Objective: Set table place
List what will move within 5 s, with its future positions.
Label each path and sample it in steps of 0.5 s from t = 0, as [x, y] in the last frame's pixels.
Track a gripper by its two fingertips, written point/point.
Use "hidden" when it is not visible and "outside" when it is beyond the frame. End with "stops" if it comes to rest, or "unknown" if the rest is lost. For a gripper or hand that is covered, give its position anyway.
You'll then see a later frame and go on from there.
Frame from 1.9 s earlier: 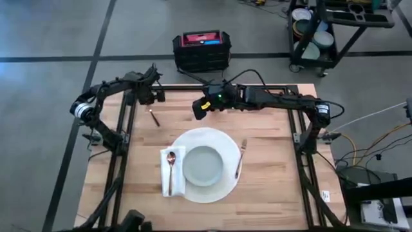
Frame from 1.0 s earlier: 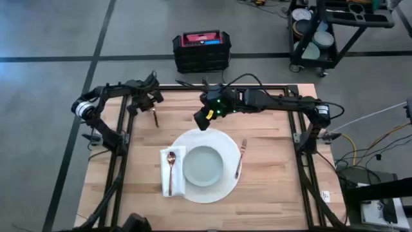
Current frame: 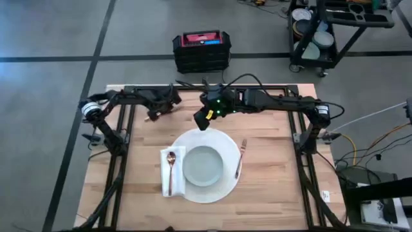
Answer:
copper table knife: [163, 114] [165, 119] [165, 119] [165, 119] [165, 119] [165, 119] [169, 122] [189, 128] [198, 130] stops
round white placemat: [205, 165] [205, 165] [205, 165] [205, 165] [205, 165] [205, 165] [207, 168] [215, 180] stops
pale green plate: [203, 166] [203, 166] [203, 166] [203, 166] [203, 166] [203, 166] [204, 169] [211, 181] stops
folded white napkin: [173, 171] [173, 171] [173, 171] [173, 171] [173, 171] [173, 171] [175, 173] [181, 182] stops
copper spoon: [171, 172] [171, 172] [171, 172] [171, 172] [171, 172] [171, 172] [172, 174] [178, 182] stops
copper fork: [241, 159] [241, 159] [241, 159] [241, 159] [241, 159] [241, 159] [242, 161] [248, 169] stops
left gripper: [160, 114]/[162, 116] [166, 115]/[175, 111] [153, 111]/[163, 105] [146, 116]/[153, 107] [148, 116]/[152, 109] [151, 113]/[153, 110] [162, 111]/[165, 109] [186, 116]/[190, 115] [199, 117]/[204, 118] stops
right gripper: [215, 102]/[227, 112] [215, 102]/[227, 112] [215, 102]/[227, 112] [215, 102]/[227, 112] [215, 103]/[227, 112] [215, 103]/[227, 112] [215, 103]/[227, 112] [215, 103]/[227, 112] [216, 103]/[228, 112] [226, 102]/[237, 114] [247, 105]/[253, 119]

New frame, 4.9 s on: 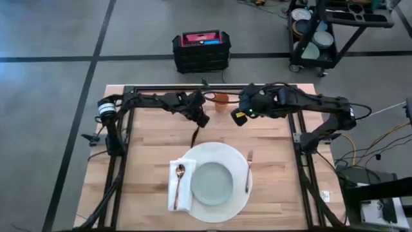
copper table knife: [198, 130] [198, 130] [198, 130] [198, 130] [197, 130] [195, 127] [202, 124] [203, 140] [216, 160] [227, 171] [232, 175]
left gripper: [197, 116]/[206, 117] [197, 114]/[206, 116] [197, 113]/[207, 116] [199, 115]/[206, 118] [200, 117]/[205, 120] [201, 118]/[204, 121] [201, 123]/[205, 123] [205, 142]/[208, 140] [218, 164]/[221, 161] [228, 175]/[231, 173] [232, 179]/[236, 176]
right gripper: [245, 103]/[252, 117] [252, 111]/[257, 126] [257, 117]/[261, 132] [258, 117]/[261, 132] [259, 117]/[262, 132] [259, 117]/[262, 132] [267, 111]/[270, 127] [266, 114]/[270, 130] [264, 117]/[269, 133] [269, 115]/[273, 131] [273, 112]/[275, 128]

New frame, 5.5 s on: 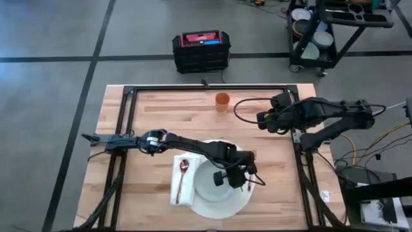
folded white napkin: [184, 180] [183, 181] [182, 183] [181, 184] stops
copper spoon: [181, 180] [180, 181] [179, 183] [178, 184] stops
left gripper: [232, 179]/[236, 176] [232, 178]/[235, 175] [231, 178]/[235, 175] [231, 177]/[234, 175] [229, 179]/[236, 173] [227, 179]/[236, 173] [225, 174]/[235, 167] [202, 157]/[214, 153] [187, 121]/[200, 119] [180, 110]/[192, 106] [179, 111]/[191, 108]
right gripper: [268, 114]/[272, 130] [268, 114]/[271, 129] [268, 114]/[271, 129] [268, 113]/[271, 129] [268, 113]/[271, 129] [268, 113]/[271, 129] [269, 116]/[273, 131] [261, 140]/[268, 151] [241, 152]/[250, 160] [223, 148]/[232, 153] [225, 145]/[230, 148]

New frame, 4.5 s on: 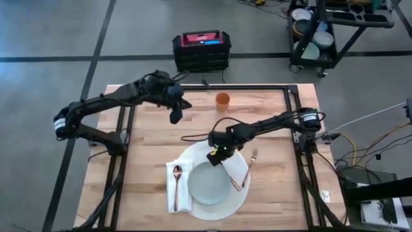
copper table knife: [225, 172] [225, 172] [221, 169] [222, 160] [224, 152] stops
round white placemat: [212, 180] [212, 180] [209, 177] [210, 167] [211, 159] stops
pale green plate: [209, 183] [209, 183] [207, 180] [208, 169] [209, 160] stops
folded white napkin: [179, 186] [179, 186] [178, 187] [179, 176] [180, 163] stops
copper spoon: [176, 187] [176, 187] [175, 188] [176, 176] [177, 164] stops
copper fork: [249, 168] [249, 168] [248, 166] [249, 160] [251, 155] stops
right gripper: [223, 148]/[232, 153] [225, 145]/[230, 148] [224, 141]/[227, 143] [226, 133]/[229, 135] [229, 126]/[232, 128] [226, 125]/[233, 129] [218, 126]/[227, 131] [217, 129]/[226, 134] [216, 133]/[225, 137] stops

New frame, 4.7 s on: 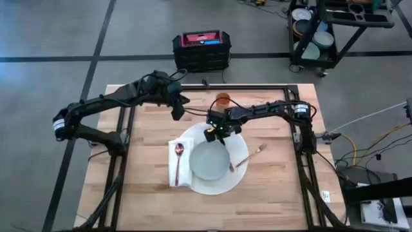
right gripper: [218, 135]/[226, 137] [219, 134]/[226, 137] [219, 133]/[226, 136] [220, 133]/[226, 136] [221, 135]/[227, 137] [222, 136]/[229, 138] [225, 136]/[231, 138] stops

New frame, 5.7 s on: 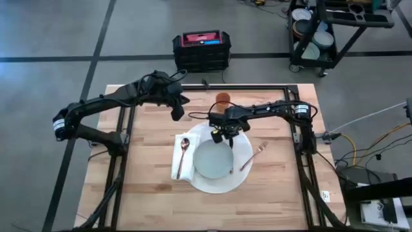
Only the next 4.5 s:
left gripper: [179, 104]/[190, 101] [179, 104]/[190, 101] [179, 104]/[190, 101] [179, 104]/[190, 101] [179, 104]/[190, 101] [179, 104]/[190, 101] [179, 113]/[190, 109] [191, 121]/[203, 117] [203, 129]/[214, 130] [196, 144]/[205, 143]
right gripper: [227, 137]/[234, 139] [227, 137]/[234, 139] [227, 136]/[234, 138] [227, 137]/[234, 139] [227, 136]/[234, 138] [228, 134]/[235, 136] [237, 142]/[243, 147] [258, 146]/[262, 154] [270, 151]/[272, 159] [257, 153]/[259, 161]

